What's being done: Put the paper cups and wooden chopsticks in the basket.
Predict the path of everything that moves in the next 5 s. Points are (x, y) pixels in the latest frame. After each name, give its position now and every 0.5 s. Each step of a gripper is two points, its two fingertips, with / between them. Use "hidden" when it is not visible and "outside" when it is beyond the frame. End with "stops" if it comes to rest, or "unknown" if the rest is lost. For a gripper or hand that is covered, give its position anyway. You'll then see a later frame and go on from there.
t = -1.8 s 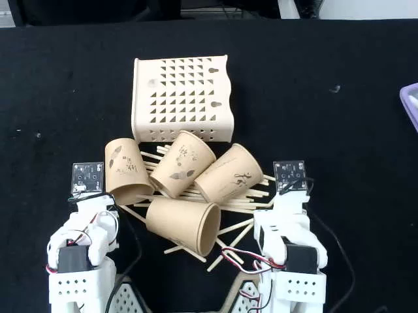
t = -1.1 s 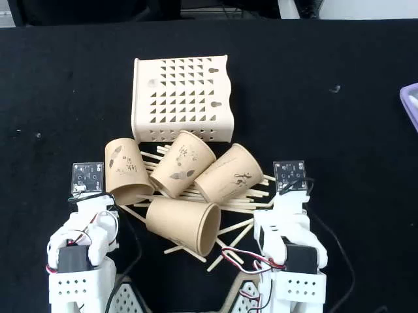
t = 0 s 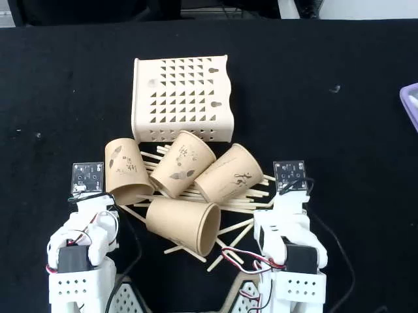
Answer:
beige plastic basket: (182, 100) (182, 100) (182, 100) (182, 100) (182, 100) (182, 100) (182, 100) (182, 100) (182, 100) (178, 98) (142, 88)
left gripper: (95, 203)/(99, 203) (95, 203)/(99, 203) (95, 203)/(99, 203) (95, 203)/(99, 203) (81, 200)/(89, 199) (46, 169)/(67, 165) (47, 123)/(74, 110) (99, 103)/(110, 81) (130, 97)/(130, 77) (136, 99)/(137, 84) (115, 111)/(114, 97)
right gripper: (278, 202)/(282, 202) (278, 202)/(282, 202) (278, 202)/(282, 202) (278, 202)/(282, 202) (284, 194)/(289, 194) (306, 170)/(313, 170) (310, 137)/(324, 138) (272, 108)/(300, 110) (252, 117)/(273, 119) (253, 125)/(269, 127) (253, 125)/(269, 127)

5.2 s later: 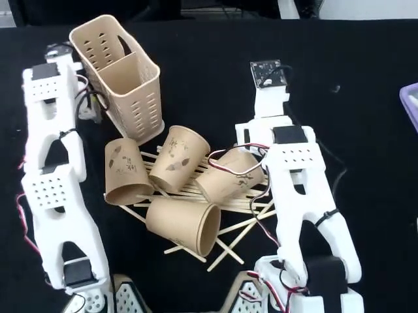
beige plastic basket: (121, 83) (121, 83) (132, 76) (120, 83) (121, 83) (127, 83) (183, 93) (197, 100) (199, 100) (201, 101) (203, 101)
brown paper cup: (179, 158) (179, 158) (179, 158) (179, 158) (179, 158) (179, 158) (190, 165) (195, 169) stops
brown paper cup: (230, 175) (230, 175) (231, 175) (231, 175) (231, 175) (231, 175) (237, 179) (245, 189) stops
left gripper: (104, 119)/(102, 106) (60, 82)/(65, 68) (118, 82)/(116, 68) (97, 59)/(85, 44) (108, 74)/(106, 59) (125, 95)/(124, 83) (163, 108)/(171, 96) (175, 113)/(182, 102) (176, 114)/(184, 102) (178, 114)/(186, 102) (179, 114)/(190, 99)
right gripper: (253, 125)/(269, 127) (253, 125)/(269, 127) (253, 128)/(269, 129) (253, 128)/(269, 129) (253, 128)/(269, 129) (253, 128)/(269, 129) (282, 124)/(300, 129) (265, 83)/(297, 88) (268, 73)/(299, 79) (269, 67)/(298, 74) (262, 78)/(285, 83)

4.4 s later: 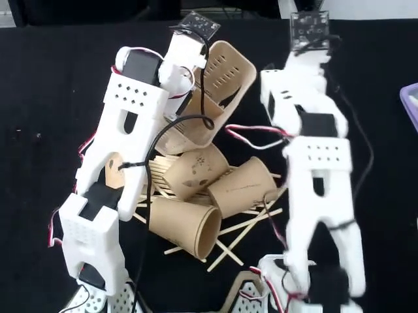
beige plastic basket: (201, 100) (202, 101) (204, 102) (206, 103) (212, 94) (215, 91) (213, 91) (206, 90) (205, 93) (205, 96) (204, 100)
brown paper cup: (196, 170) (197, 170) (198, 170) (199, 170) (200, 164) (201, 162) (201, 161) (200, 158) (200, 159) stops
brown paper cup: (244, 188) (244, 188) (245, 188) (246, 189) (248, 194) stops
left gripper: (178, 114)/(185, 102) (178, 114)/(190, 100) (179, 114)/(194, 97) (170, 82)/(184, 65) (170, 118)/(182, 99) (172, 130)/(186, 105) (171, 127)/(184, 102) (165, 124)/(167, 110) (166, 113)/(170, 99) (167, 101)/(173, 88) (168, 90)/(176, 78)
right gripper: (270, 65)/(300, 72) (263, 76)/(288, 81) (256, 87)/(275, 90) (257, 95)/(268, 98) (259, 81)/(268, 84) (260, 76)/(268, 79) (258, 76)/(267, 79) (251, 74)/(261, 77) (251, 70)/(266, 75) (251, 65)/(272, 73) (251, 61)/(278, 72)

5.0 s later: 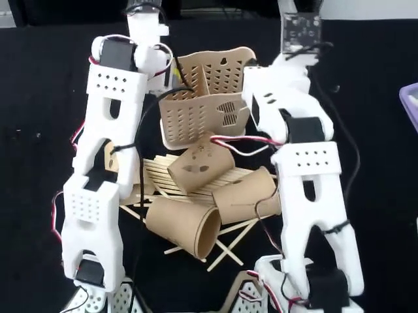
beige plastic basket: (204, 100) (196, 102) (188, 104) (183, 106) stops
brown paper cup: (127, 172) (127, 172) (127, 172) (127, 172) (127, 172) (127, 172) (127, 172) (127, 172) (127, 172) (119, 183) (116, 187)
brown paper cup: (248, 196) (249, 199) (250, 202) (250, 204) (250, 204) (250, 204) (250, 204) (250, 204) (251, 205) (253, 207) (256, 210)
brown paper cup: (185, 227) (184, 229) (184, 230) (184, 231) (184, 231) (184, 231) (183, 231) (182, 231) (181, 231) (183, 247) (184, 269)
wooden chopstick: (223, 231) (223, 231) (223, 232) (223, 232) (223, 232) (223, 232) (223, 232) (223, 232) (223, 233) (223, 241) (223, 252)
wooden chopstick: (197, 223) (197, 223) (197, 223) (197, 223) (197, 223) (197, 223) (197, 223) (197, 223) (197, 223) (195, 227) (194, 234)
wooden chopstick: (198, 204) (198, 204) (198, 204) (198, 204) (198, 204) (198, 204) (198, 204) (198, 204) (198, 204) (197, 211) (195, 221)
left gripper: (168, 90)/(176, 78) (158, 91)/(165, 80) (148, 92)/(154, 83) (137, 92)/(146, 81) (125, 87)/(138, 70) (99, 98)/(106, 81) (65, 128)/(67, 116) (59, 148)/(61, 137) (54, 167)/(56, 158) (53, 177)/(54, 167) (54, 178)/(54, 169)
right gripper: (251, 61)/(278, 72) (243, 72)/(265, 79) (235, 83)/(252, 86) (230, 89)/(244, 89) (233, 77)/(250, 76) (230, 88)/(250, 83) (209, 138)/(228, 128) (184, 165)/(201, 153) (159, 193)/(174, 179) (142, 202)/(152, 191) (141, 188)/(146, 183)

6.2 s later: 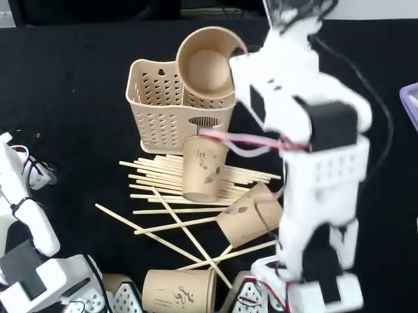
brown paper cup: (212, 63) (210, 71) (208, 81) (207, 94) stops
brown paper cup: (204, 169) (205, 169) (207, 169) (210, 170) stops
brown paper cup: (250, 215) (250, 215) (250, 215) (250, 215) (250, 215) (250, 216) (250, 217) (249, 222) (247, 230) (246, 238) (250, 238)
wooden chopstick: (221, 258) (221, 258) (221, 258) (221, 258) (221, 258) (221, 258) (221, 258) (221, 259) (221, 259) (221, 260) (216, 271)
right gripper: (236, 52)/(246, 52) (232, 60)/(240, 59) (228, 65)/(239, 63) (231, 78)/(253, 75) (242, 163)/(261, 155) (249, 179)/(267, 172) (256, 196)/(272, 190) (260, 207)/(275, 202) (263, 216)/(278, 211) (266, 225)/(280, 220) (267, 219)/(275, 215)

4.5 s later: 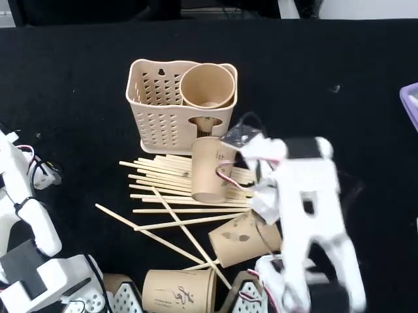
brown paper cup: (246, 238) (250, 238) (270, 209) (300, 173) (314, 175) (309, 167) (294, 115) (279, 63) (247, 63) (220, 65) (213, 74)
wooden chopstick: (221, 260) (216, 271) (214, 273) stops
right gripper: (266, 225)/(280, 220) (267, 219)/(275, 215) (285, 194)/(290, 189) (315, 167)/(320, 162) (325, 172)/(330, 167) (314, 168)/(319, 164) (293, 120)/(293, 122) (272, 73)/(268, 80) (242, 72)/(239, 78) (217, 73)/(214, 79) (212, 81)/(209, 87)

